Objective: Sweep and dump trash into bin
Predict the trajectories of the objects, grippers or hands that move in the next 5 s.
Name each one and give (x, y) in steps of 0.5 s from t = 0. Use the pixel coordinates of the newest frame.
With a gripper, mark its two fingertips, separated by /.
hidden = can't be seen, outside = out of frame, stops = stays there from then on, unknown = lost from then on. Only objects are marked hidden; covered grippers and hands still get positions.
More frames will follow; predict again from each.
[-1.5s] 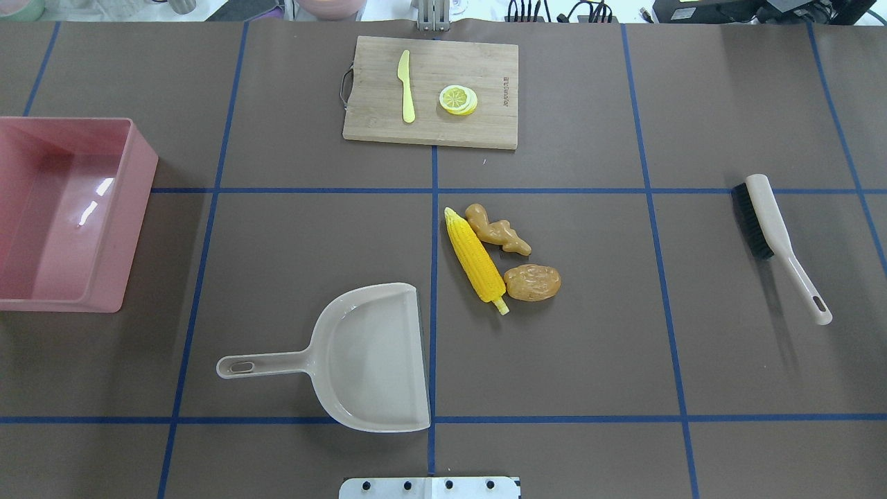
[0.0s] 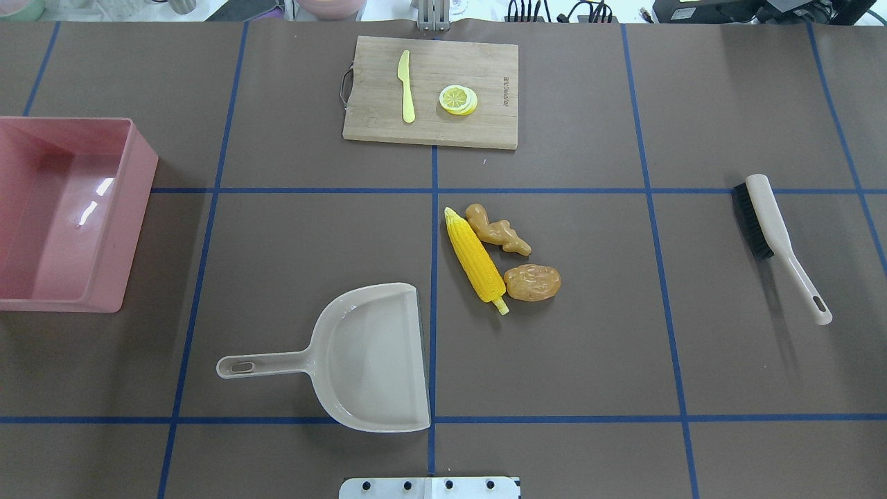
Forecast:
white hand brush with black bristles: (775, 238) (775, 238) (775, 238) (775, 238) (775, 238) (776, 238) (780, 231) (784, 204) (782, 175) (774, 166) (759, 163)
robot's left gripper: outside outside outside outside outside outside (9, 127)/(48, 157) (123, 172)/(150, 216) (202, 218)/(219, 270) (249, 258)/(259, 314) (278, 291)/(280, 351)
robot's right gripper: outside outside (833, 243)/outside (780, 269)/(834, 265) (778, 287)/(832, 283) (776, 296)/(816, 293) (783, 296)/(798, 294) (792, 261)/(807, 260) (780, 241)/(795, 240) (768, 231)/(783, 231) (753, 233)/(768, 233)

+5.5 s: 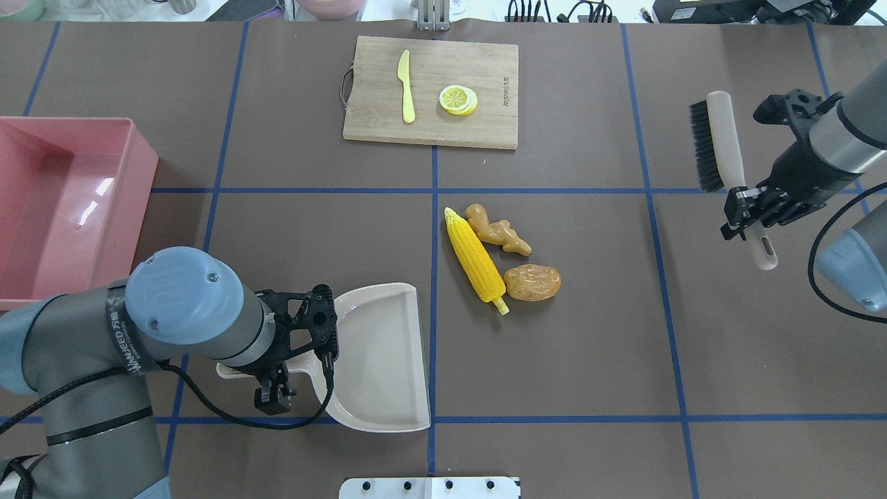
white hand brush with black bristles: (726, 164) (672, 157) (655, 158) (649, 168) (634, 193) (611, 220) (592, 243) (589, 249) (579, 253) (568, 263) (542, 272)
white dustpan: (359, 359) (359, 359) (360, 360) (360, 360) (360, 359) (356, 353) (353, 340) (351, 309) (366, 277) (387, 256) (396, 252)
brown potato: (532, 283) (532, 283) (532, 283) (532, 283) (532, 283) (532, 283) (532, 283) (532, 283) (532, 283) (528, 288) (517, 302)
robot's left gripper: (287, 332)/(291, 392) (278, 341)/(281, 400) (288, 361)/(291, 419) (290, 363)/(294, 420) (295, 366)/(297, 416) (292, 377)/(294, 403) (278, 348)/(280, 368) (284, 315)/(285, 334) (303, 274)/(304, 291) (327, 259)/(328, 276) (339, 255)/(340, 271)
robot's right gripper: (721, 237)/(736, 236) (669, 233)/(683, 232) (657, 234)/(671, 233) (653, 240)/(666, 239) (638, 266)/(651, 266) (615, 294)/(627, 293) (601, 311)/(613, 310) (600, 315)/(612, 313) (588, 313)/(601, 312) (579, 328)/(592, 326) (564, 341)/(576, 339)

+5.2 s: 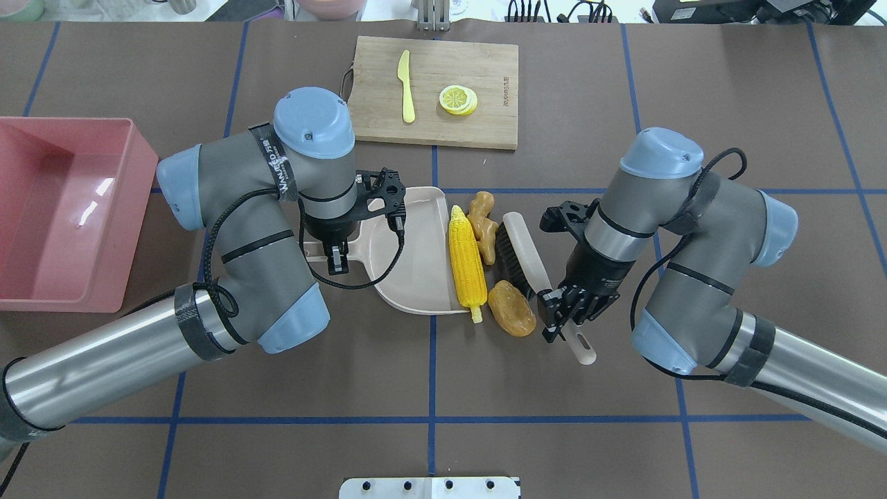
white hand brush with black bristles: (531, 276) (493, 277) (461, 279) (438, 280) (442, 269) (461, 257) (486, 247) (540, 258) (561, 293) (557, 344) (551, 391)
yellow corn cob: (466, 262) (447, 265) (420, 270) (405, 270) (422, 260) (435, 257) (439, 260) (440, 264) stops
ginger root: (484, 227) (459, 221) (442, 215) (434, 212) (434, 212) (434, 212) (434, 212) (435, 213) (435, 216) stops
brown potato: (511, 308) (504, 324) stops
robot's right gripper: (547, 341)/(559, 339) (508, 342)/(521, 339) (468, 344)/(482, 342) (435, 352)/(450, 350) (439, 341)/(454, 340) (451, 337)/(467, 337) (483, 324)/(498, 324) (532, 327)/(549, 331) (529, 368)/(546, 376) (522, 417)/(539, 426) (521, 465)/(538, 474)

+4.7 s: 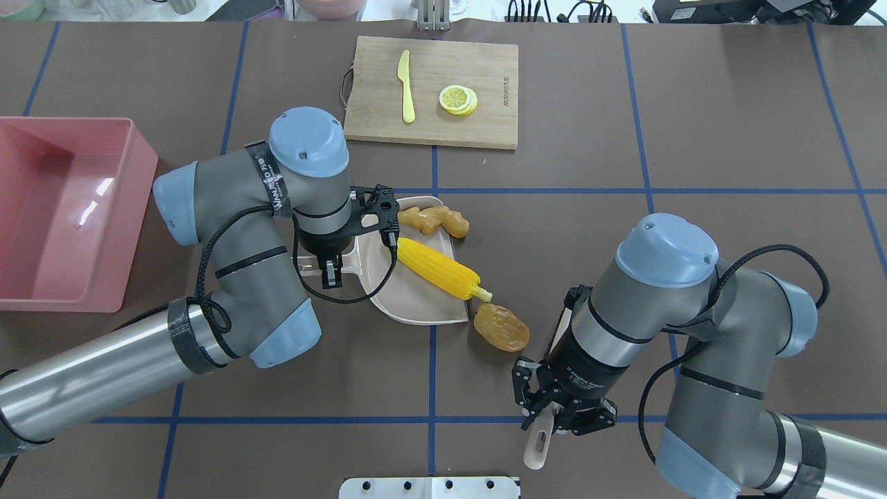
white hand brush with black bristles: (556, 360) (546, 397) (525, 395) (507, 369) (481, 341) (455, 330) (431, 327) (440, 311) (483, 262) (540, 218) (542, 219)
white dustpan: (395, 261) (395, 261) (396, 265) (396, 268) (396, 271) (396, 272) (396, 272) (396, 272) (399, 272) (403, 270) (418, 258)
yellow corn cob: (441, 270) (441, 271) (441, 272) (439, 274) (429, 260) (422, 252) (420, 252) (420, 252) (424, 252) (429, 251) (442, 237)
ginger root: (434, 220) (434, 221) (435, 223) (435, 225) (431, 225) (427, 225) (425, 225) (425, 225) (429, 224) (435, 222) (446, 205)
brown potato: (502, 327) (502, 327) (502, 327) (495, 316) (466, 291) (432, 283) (403, 292) (398, 294) (403, 294) (407, 293) (421, 282)
robot's right gripper: (524, 429)/(541, 438) (516, 485)/(534, 494) (494, 489)/(512, 497) (476, 444)/(493, 452) (447, 415)/(463, 422) (421, 406)/(437, 412) (393, 403)/(410, 409) (398, 401)/(415, 407) (448, 345)/(465, 353) (520, 287)/(535, 293) (546, 286)/(560, 286)

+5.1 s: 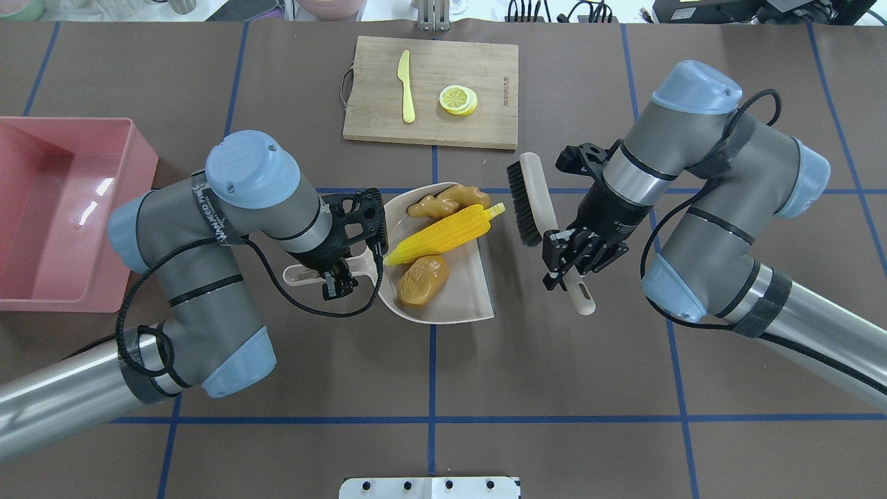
white hand brush with black bristles: (542, 219) (551, 209) (638, 212) (734, 216) (769, 239) (754, 226) (750, 227) (738, 225) (732, 226) stops
white dustpan: (420, 256) (375, 187) (302, 142) (226, 99) (140, 104) (52, 117) (6, 152) (3, 196) (4, 239) (9, 286) (13, 309)
yellow corn cob: (443, 234) (407, 176) (336, 142) (262, 110) (178, 106) (82, 107) (14, 120) (4, 158) (6, 202) (17, 251) (16, 256)
ginger root: (448, 202) (397, 139) (319, 108) (237, 80) (152, 85) (85, 87) hidden hidden hidden hidden hidden
brown potato: (423, 280) (384, 224) (317, 186) (247, 149) (164, 146) (70, 148) (4, 157) hidden hidden (3, 294) (8, 296)
robot's left gripper: (352, 267)/(353, 285) (308, 215)/(311, 234) (234, 161)/(240, 181) (159, 147)/(166, 166) (85, 162)/(92, 179) outside outside outside outside outside outside
robot's right gripper: (546, 289)/(559, 289) (554, 281)/(567, 280) (634, 238)/(648, 240) (740, 285)/(754, 283) (778, 305)/(792, 303) (758, 289)/(773, 288) (754, 290)/(769, 289) (741, 287)/(756, 286) (737, 287)/(752, 286) (732, 285)/(746, 284) (723, 284)/(755, 282)

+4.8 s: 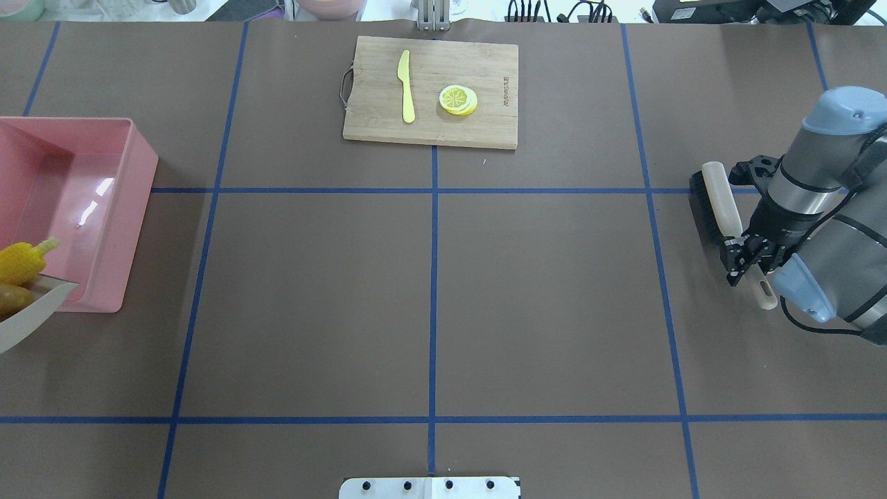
white dustpan: (13, 304) (13, 317) (15, 315) (18, 311) (18, 271) (18, 230) (37, 184) (97, 164) (176, 188) (235, 208) (262, 219)
yellow corn cob: (18, 262) (14, 247) (38, 213) (65, 178) (65, 177) (65, 177) hidden (65, 177) stops
brown potato: (8, 299) (8, 291) (58, 234) (113, 172) (114, 171) (114, 171) hidden hidden hidden (114, 171) hidden
robot's left gripper: outside outside outside outside outside outside outside (11, 221)/(17, 237) (118, 224)/(118, 243) (174, 228)/(171, 246) (209, 224)/(205, 241)
robot's right gripper: (731, 285)/(747, 284) (718, 272)/(768, 269) (767, 198)/(820, 198) outside outside outside outside outside outside outside outside

